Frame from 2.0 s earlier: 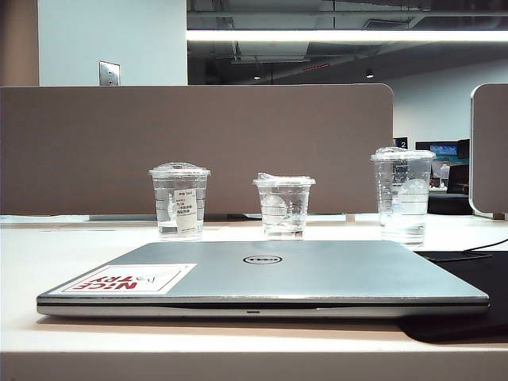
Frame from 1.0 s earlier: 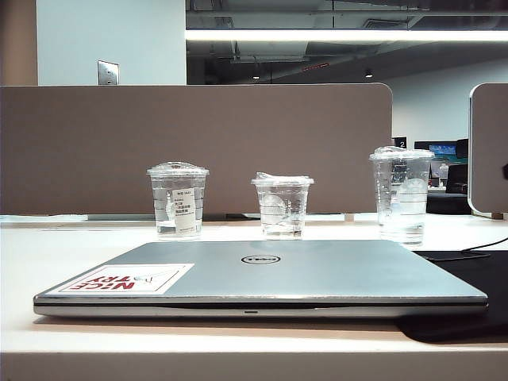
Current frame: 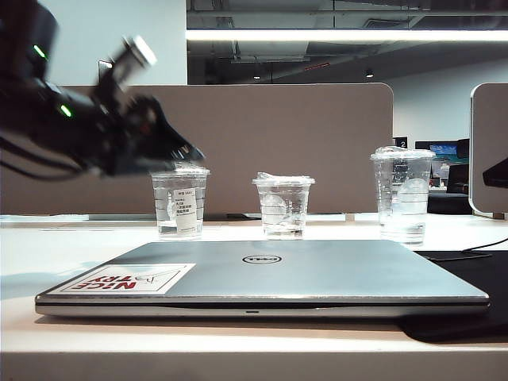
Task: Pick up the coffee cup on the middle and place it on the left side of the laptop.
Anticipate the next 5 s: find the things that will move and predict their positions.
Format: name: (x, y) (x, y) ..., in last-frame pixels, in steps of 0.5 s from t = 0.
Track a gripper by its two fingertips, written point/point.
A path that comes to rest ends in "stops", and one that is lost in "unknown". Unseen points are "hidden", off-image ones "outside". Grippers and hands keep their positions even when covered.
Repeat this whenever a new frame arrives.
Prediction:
short clear lidded plastic cup: (283, 206) (283, 206) (283, 206) (283, 206) (283, 206) (283, 206) (287, 198) (285, 174) (255, 137) (225, 100) (164, 129)
robot's left gripper: (177, 161)/(200, 152) (239, 220)/(273, 214) (259, 225)/(301, 222) (266, 236)/(307, 228) (265, 231)/(307, 222) (278, 231)/(309, 224) (283, 226)/(309, 220) (298, 191)/(322, 186) (268, 151)/(290, 143) (229, 126)/(249, 116) (180, 143)/(204, 136)

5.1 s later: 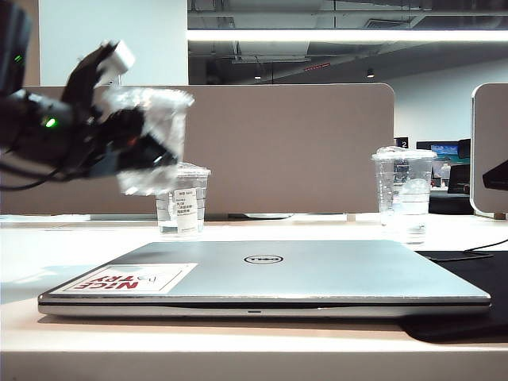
short clear lidded plastic cup: (148, 140) (85, 171) (81, 197) (83, 217) (87, 222) (91, 223) stops
robot's left gripper: (156, 160)/(182, 155) (78, 190)/(110, 188) (87, 209)/(117, 204) (82, 241)/(117, 236) (83, 243)/(125, 235) (57, 221)/(103, 211) (29, 201)/(80, 191) (22, 111)/(25, 110) outside outside outside
robot's right gripper: (486, 182)/(486, 182) (486, 182)/(486, 182) (486, 182)/(486, 182) (486, 182)/(486, 182) (486, 182)/(486, 182) (486, 180)/(486, 180) (490, 150)/(490, 150) outside outside stops

